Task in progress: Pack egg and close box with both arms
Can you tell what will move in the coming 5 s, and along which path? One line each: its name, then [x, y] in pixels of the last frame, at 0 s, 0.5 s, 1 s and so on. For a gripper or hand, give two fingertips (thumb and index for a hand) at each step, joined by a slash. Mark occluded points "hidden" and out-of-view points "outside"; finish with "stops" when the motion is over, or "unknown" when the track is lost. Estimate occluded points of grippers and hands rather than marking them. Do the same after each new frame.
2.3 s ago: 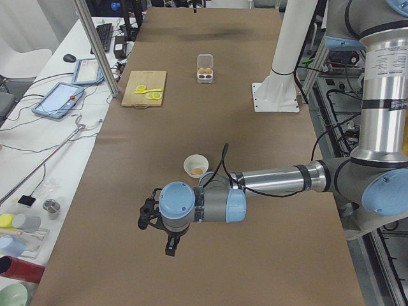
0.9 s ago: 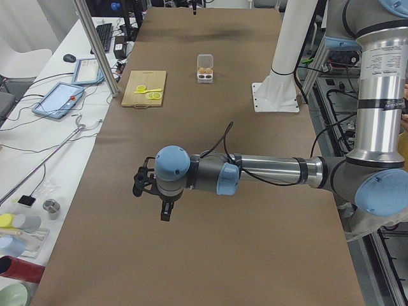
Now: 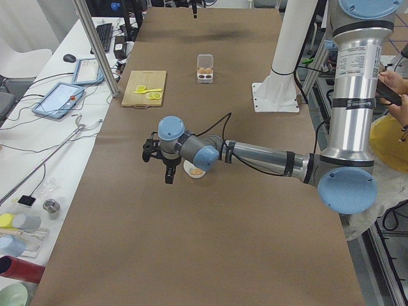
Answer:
hand on the left: [380, 76]/[379, 78] [377, 65]/[374, 68] [374, 53]/[369, 58] [370, 42]/[365, 48] [372, 38]/[367, 46] [373, 35]/[368, 43] stops
hand on the right: [401, 96]/[381, 100] [394, 80]/[374, 85] [386, 64]/[368, 69] [379, 48]/[361, 54] [381, 46]/[363, 53] [384, 44]/[366, 51] [385, 44]/[367, 50] [383, 45]/[367, 50] [382, 47]/[367, 50] [383, 47]/[367, 51] [386, 47]/[368, 51]
robot's left gripper: [170, 181]/[174, 163] [173, 170]/[176, 153] [180, 166]/[182, 150] [185, 171]/[187, 155] [191, 173]/[193, 157] [194, 171]/[195, 155] [196, 174]/[198, 159] [197, 174]/[199, 159] [197, 174]/[199, 159] [197, 173]/[199, 160] [197, 174]/[199, 162]

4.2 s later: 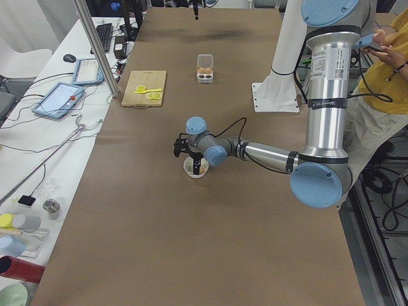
brown egg: [201, 170] [201, 169] [202, 168] [202, 168] [202, 166] [201, 164] [201, 159] [199, 152] [196, 146] hidden hidden
robot's left gripper: [197, 174]/[199, 159] [197, 173]/[199, 161] [197, 174]/[199, 162] [197, 173]/[199, 162] [197, 172]/[199, 164] [198, 169]/[199, 162] [199, 163]/[200, 155] [196, 157]/[197, 149] [188, 139]/[189, 132] [184, 124]/[186, 116] [187, 116]/[188, 108]

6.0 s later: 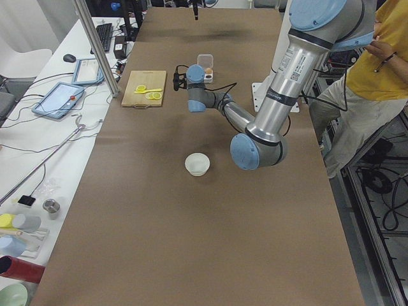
brown egg: hidden hidden hidden [194, 68] [194, 68] [194, 67] [198, 69] [202, 71] [201, 73] [201, 74] hidden
hand on the right: [372, 41]/[365, 46] [373, 42]/[364, 47] [374, 45]/[364, 48] [375, 49]/[363, 51] [376, 49]/[364, 51] [378, 49]/[366, 51] stops
robot's left gripper: [192, 93]/[192, 85] [193, 83]/[193, 76] [195, 78]/[195, 71] [196, 74]/[195, 66] [196, 71]/[196, 64] [196, 72]/[195, 65] [201, 74]/[201, 67] [204, 74]/[204, 67] [204, 74]/[204, 67] [204, 75]/[204, 65] [202, 72]/[202, 61]

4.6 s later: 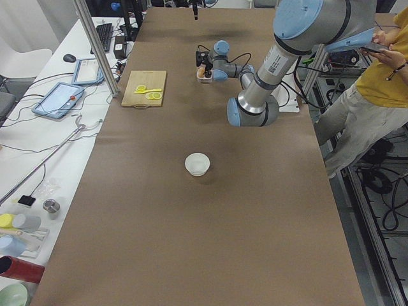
robot's left gripper: [204, 74]/[204, 65] [201, 71]/[201, 60] [192, 80]/[192, 67] [180, 89]/[181, 76] [170, 103]/[174, 90] [160, 130]/[168, 116] [154, 155]/[164, 139] [153, 176]/[164, 158] [157, 189]/[167, 170] [160, 196]/[170, 175] [162, 199]/[171, 177]
robot's right gripper: [197, 18]/[196, 13] [197, 18]/[196, 13] [197, 18]/[196, 13] [197, 19]/[196, 14] [197, 20]/[196, 19] [193, 24]/[193, 23] [193, 35]/[192, 34] [193, 45]/[193, 45] [198, 52]/[198, 52] [204, 58]/[204, 58] [205, 59]/[205, 59]

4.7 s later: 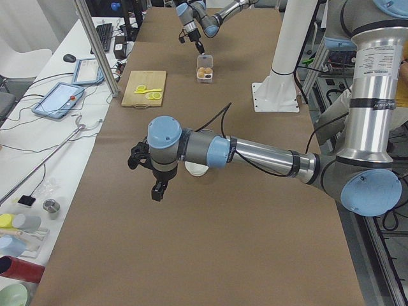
robot's left gripper: [160, 198]/[170, 176] [163, 199]/[173, 178] [164, 199]/[174, 178] [165, 199]/[174, 178] [166, 203]/[176, 181] [170, 216]/[181, 194] [171, 234]/[182, 211] [171, 237]/[183, 214] [171, 238]/[183, 214] [173, 239]/[184, 215] [175, 238]/[186, 214]
robot's right gripper: [205, 59]/[205, 59] [204, 59]/[204, 59] [202, 59]/[202, 59] [192, 50]/[192, 50] [181, 38]/[181, 37] [177, 26]/[177, 24] [178, 20]/[178, 17] [180, 14]/[180, 11] [184, 11]/[184, 8] [192, 12]/[191, 8] [196, 10]/[195, 6]

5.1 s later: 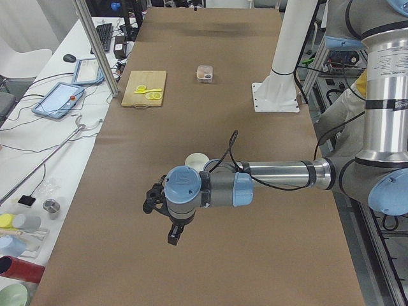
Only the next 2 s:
robot's left gripper: [176, 237]/[186, 213] [179, 237]/[189, 212] [183, 238]/[190, 213] [189, 243]/[192, 216] [194, 246]/[194, 219]

